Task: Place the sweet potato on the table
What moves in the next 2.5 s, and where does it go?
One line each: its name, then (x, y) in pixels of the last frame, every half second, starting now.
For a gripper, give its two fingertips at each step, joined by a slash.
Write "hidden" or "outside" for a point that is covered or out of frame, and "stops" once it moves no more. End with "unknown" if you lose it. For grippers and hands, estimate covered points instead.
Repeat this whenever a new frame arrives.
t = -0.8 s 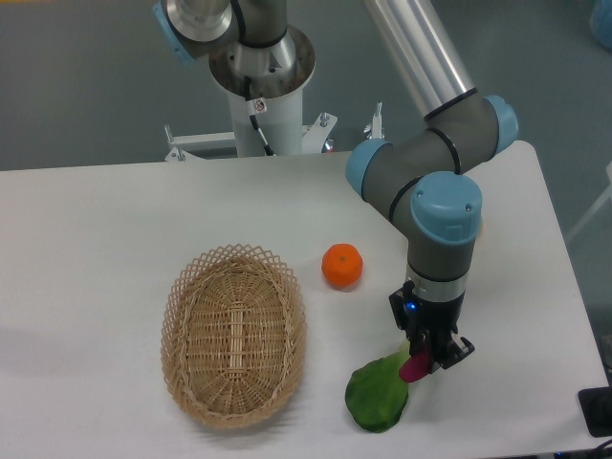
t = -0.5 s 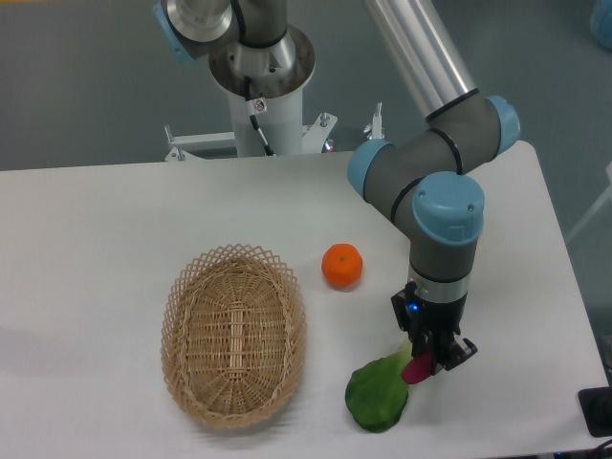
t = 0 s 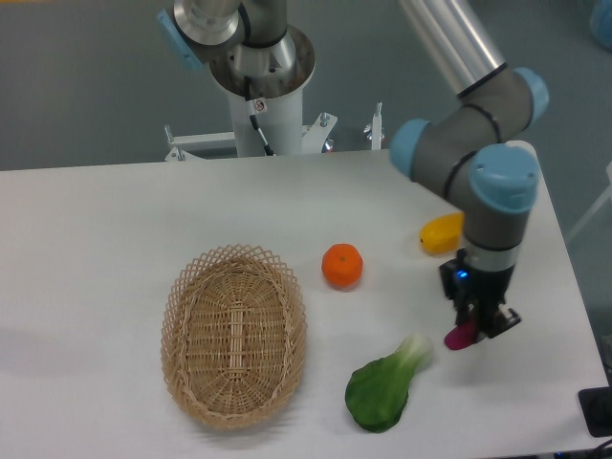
purple sweet potato: (470, 329) (479, 321) stops
gripper: (473, 338)/(460, 325) (493, 324)/(482, 311) (490, 326)/(478, 313) (507, 334)/(472, 296) (551, 311)/(507, 277) (598, 247)/(547, 217)

